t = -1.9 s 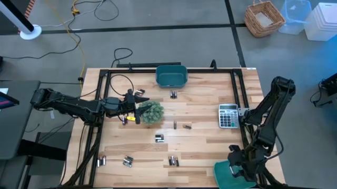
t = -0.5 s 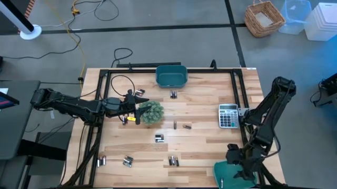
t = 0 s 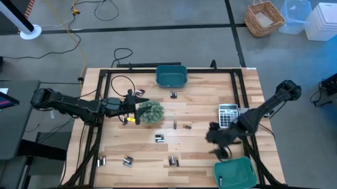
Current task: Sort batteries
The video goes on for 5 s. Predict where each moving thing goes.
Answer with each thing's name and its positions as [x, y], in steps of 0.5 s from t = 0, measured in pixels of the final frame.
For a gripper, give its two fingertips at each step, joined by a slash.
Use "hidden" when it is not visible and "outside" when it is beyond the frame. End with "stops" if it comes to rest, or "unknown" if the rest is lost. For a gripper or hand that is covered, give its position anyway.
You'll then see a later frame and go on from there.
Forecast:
black and copper battery: [187, 127] [187, 127] hidden hidden hidden hidden hidden [174, 117] [171, 102] [170, 79] [169, 71]
robot's left gripper: [150, 100]/[152, 106] [150, 96]/[152, 104] [151, 91]/[153, 98] stops
robot's right gripper: [207, 152]/[204, 138] [188, 130]/[190, 117] [184, 131]/[186, 120] [184, 129]/[186, 121] [185, 125]/[186, 124] [184, 124]/[185, 123] [179, 119]/[180, 119] [172, 119]/[172, 119] [171, 104]/[171, 103] [172, 76]/[172, 76] [166, 70]/[166, 69]

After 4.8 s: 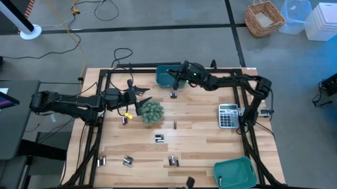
robot's right gripper: [167, 71]/[167, 71] [166, 69]/[166, 68] [167, 71]/[171, 66] [167, 79]/[170, 72] [171, 109]/[173, 102] [175, 123]/[178, 117] [173, 127]/[177, 121] [173, 127]/[178, 122] [176, 124]/[177, 123] stops

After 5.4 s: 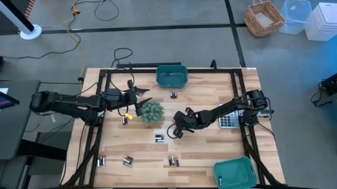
slim dark battery: hidden [171, 111] [167, 96] [172, 71] [174, 65] [170, 70] [169, 81] stops
robot's right gripper: [175, 122]/[175, 121] [173, 113]/[174, 112] [168, 96]/[169, 95] [173, 73]/[174, 72] [174, 66]/[175, 65] [168, 68]/[172, 65] [168, 68]/[172, 63] [168, 86]/[170, 79] [181, 98]/[183, 90] [214, 106]/[215, 98] [218, 103]/[220, 95]

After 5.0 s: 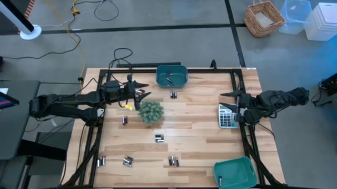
robot's left gripper: [150, 85]/[152, 92] [152, 99]/[153, 106] [152, 110]/[151, 118] [155, 125]/[153, 132] [163, 150]/[160, 157] [171, 160]/[168, 166] [171, 156]/[168, 163] [170, 158]/[168, 166] stops
robot's right gripper: [218, 103]/[220, 95] [205, 106]/[206, 98] [192, 116]/[192, 108] [185, 117]/[186, 110] [185, 115]/[186, 108] [185, 115]/[186, 108] [185, 118]/[186, 111] stops

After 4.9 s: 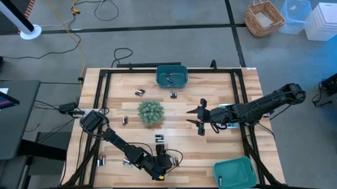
black and copper battery: [170, 161] [170, 162] [170, 162] [171, 158] [176, 146] [180, 135] [183, 128] hidden hidden hidden hidden
robot's left gripper: [170, 157]/[170, 167] [169, 160]/[169, 166] [168, 162]/[168, 164] [169, 164]/[169, 165] [167, 161]/[167, 163] [174, 148]/[174, 149] [180, 106]/[180, 108] [174, 73]/[175, 74] [172, 66]/[172, 67] [170, 67]/[173, 72] [175, 84]/[176, 90]
robot's right gripper: [186, 120]/[187, 113] [186, 120]/[187, 113] [186, 120]/[187, 113] [186, 120]/[187, 113] [194, 121]/[194, 113] [203, 120]/[203, 111] [215, 118]/[214, 109] [216, 119]/[215, 110] [214, 110]/[214, 101] [214, 107]/[214, 99] [211, 109]/[212, 100]

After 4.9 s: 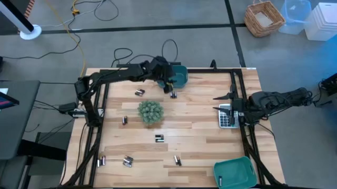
robot's left gripper: [176, 78]/[177, 83] [175, 110]/[175, 116] [177, 135]/[178, 142] [177, 155]/[178, 165] [174, 154]/[176, 166] [172, 138]/[176, 149] [165, 121]/[169, 128] [159, 118]/[159, 118] [152, 121]/[152, 121] [152, 124]/[152, 124] [152, 124]/[152, 124]
robot's right gripper: [212, 108]/[213, 99] [206, 112]/[206, 103] [204, 111]/[205, 102] [205, 112]/[205, 104] [205, 112]/[205, 104] [200, 127]/[198, 119] [192, 150]/[188, 139] [181, 162]/[177, 151] [177, 167]/[173, 156] stops

